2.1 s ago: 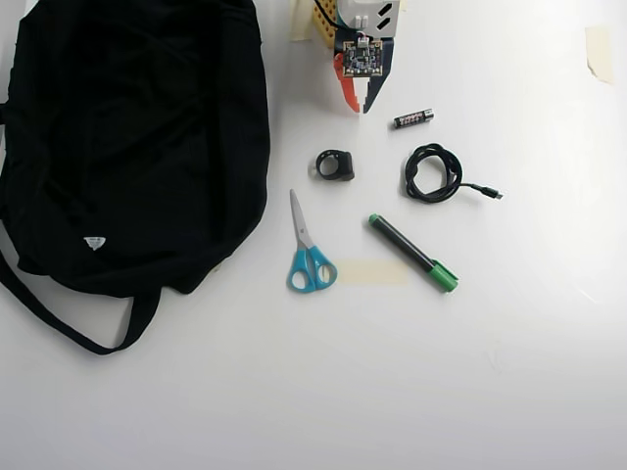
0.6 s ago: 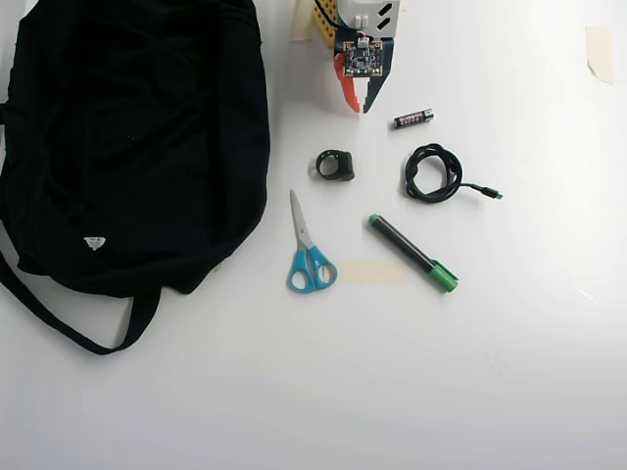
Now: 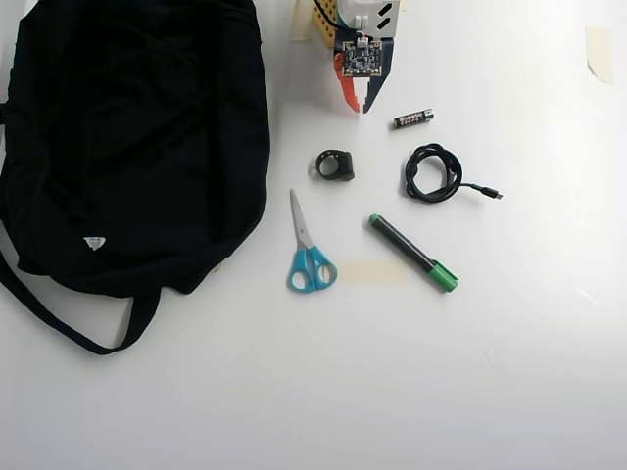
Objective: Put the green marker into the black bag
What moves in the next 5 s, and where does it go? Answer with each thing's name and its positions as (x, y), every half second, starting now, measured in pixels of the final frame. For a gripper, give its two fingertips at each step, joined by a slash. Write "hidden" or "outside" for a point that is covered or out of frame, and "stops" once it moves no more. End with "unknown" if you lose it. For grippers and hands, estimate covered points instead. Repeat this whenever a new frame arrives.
gripper: (365, 112)/(364, 112) (366, 119)/(366, 119) (380, 141)/(380, 141) (393, 145)/(393, 145) (399, 177)/(399, 177) (390, 238)/(390, 238) (385, 262)/(385, 262) (410, 261)/(410, 261) (401, 221)/(401, 221) (419, 180)/(419, 180) (416, 173)/(416, 173)

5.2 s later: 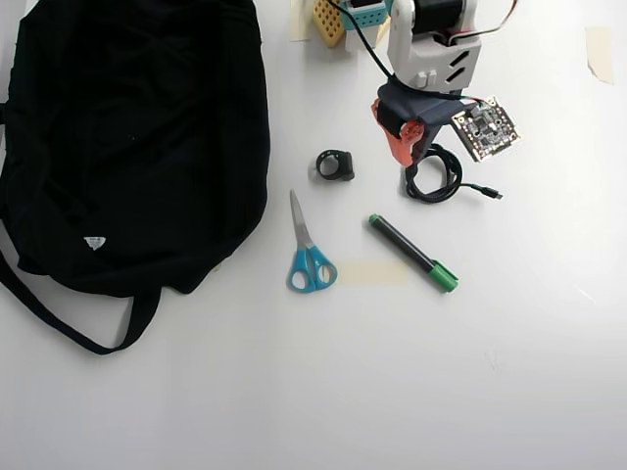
gripper: (415, 173)/(415, 173) (395, 187)/(395, 187) (400, 194)/(400, 194) (418, 216)/(416, 225) (432, 238)/(428, 250) (435, 236)/(428, 255) (431, 241)/(422, 264) (426, 240)/(417, 263) (422, 240)/(413, 262) (421, 239)/(411, 261) (421, 238)/(415, 251)

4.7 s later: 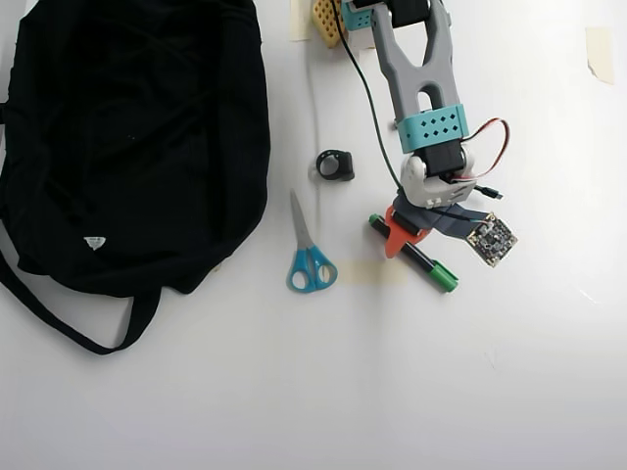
green marker: (413, 253) (420, 246) (426, 240) (434, 237) (440, 227) (424, 205) (375, 170) (327, 136) (268, 106) (185, 65) (175, 92)
gripper: (421, 239)/(411, 261) (420, 238)/(417, 246) (420, 238)/(418, 244) (421, 227)/(418, 233) (436, 218)/(433, 224) (426, 190)/(422, 196) (400, 149)/(395, 154) (348, 120)/(341, 123) (288, 105)/(281, 105) (203, 87)/(196, 83) (162, 74)/(149, 61)

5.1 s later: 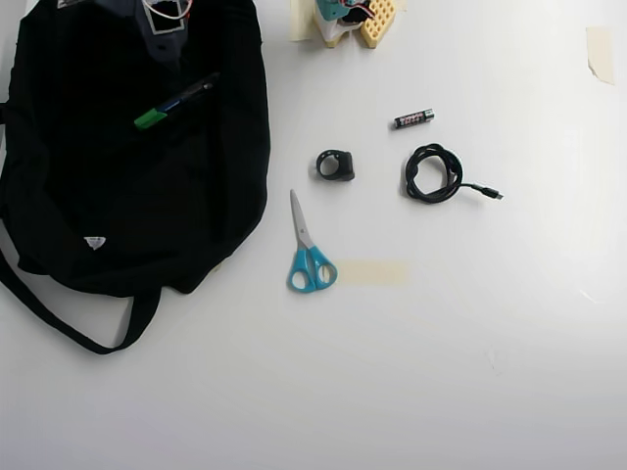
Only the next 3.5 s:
gripper: (172, 79)/(159, 66) (292, 108)/(291, 108) (346, 102)/(346, 102) (350, 104)/(350, 104) (357, 104)/(357, 105) (356, 110)/(356, 110) stops

